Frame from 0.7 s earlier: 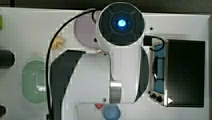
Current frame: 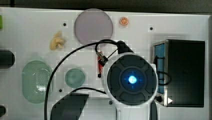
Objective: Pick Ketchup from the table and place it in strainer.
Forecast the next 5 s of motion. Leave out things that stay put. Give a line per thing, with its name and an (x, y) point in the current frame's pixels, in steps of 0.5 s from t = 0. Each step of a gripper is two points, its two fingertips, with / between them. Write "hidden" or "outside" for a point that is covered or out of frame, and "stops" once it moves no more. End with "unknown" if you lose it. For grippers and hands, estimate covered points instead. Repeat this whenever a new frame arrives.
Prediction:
red ketchup bottle: (102, 67) (102, 67) (102, 67) (102, 67) (103, 65) (103, 64) (104, 63) (101, 56) (81, 56) (45, 71) (33, 79)
gripper: (123, 83)/(107, 66) (120, 83)/(102, 76) (116, 78)/(99, 78) (116, 72)/(101, 74) (113, 71)/(99, 73) (110, 71)/(100, 73) (111, 70)/(101, 72) (113, 65)/(101, 68) (88, 61)/(74, 64) (49, 77)/(35, 79) (31, 89)/(18, 90)

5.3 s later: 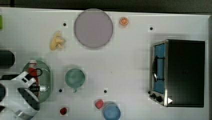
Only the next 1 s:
red ketchup bottle: (32, 80) (39, 80) hidden
gripper: (37, 88)/(24, 89) (44, 83)/(27, 82) (48, 64)/(29, 59)

